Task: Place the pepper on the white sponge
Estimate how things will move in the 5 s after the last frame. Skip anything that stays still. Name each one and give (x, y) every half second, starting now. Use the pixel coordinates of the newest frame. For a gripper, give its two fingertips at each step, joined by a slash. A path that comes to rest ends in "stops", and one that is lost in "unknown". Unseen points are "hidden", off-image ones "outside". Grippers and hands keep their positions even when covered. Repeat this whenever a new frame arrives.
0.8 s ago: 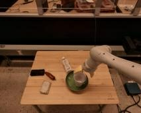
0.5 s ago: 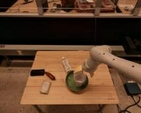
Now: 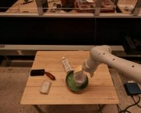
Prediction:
robot's right gripper: (89, 76)/(74, 74) (89, 76)/(74, 74) (86, 70)/(71, 70) (70, 54)/(57, 59) (68, 51)/(54, 58) (58, 54)/(46, 62) (53, 60)/(42, 68) (52, 66)/(41, 73) (52, 69)/(41, 76) (51, 71)/(42, 77) (50, 72)/(43, 77)

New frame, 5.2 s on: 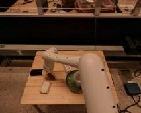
dark red pepper: (50, 76) (50, 76) (50, 76) (49, 74) (48, 75) (47, 76) (46, 81) (46, 86) (47, 88) (46, 88) (46, 88)
robot's right gripper: (51, 72)/(43, 77) (51, 72)/(44, 77) (50, 73)/(45, 77) (50, 72)/(45, 75) (48, 67)/(43, 71) (45, 72)/(41, 76) (45, 76)/(41, 82) (44, 82)/(41, 87) (45, 84)/(42, 90) (45, 83)/(41, 90) (46, 79)/(39, 93)

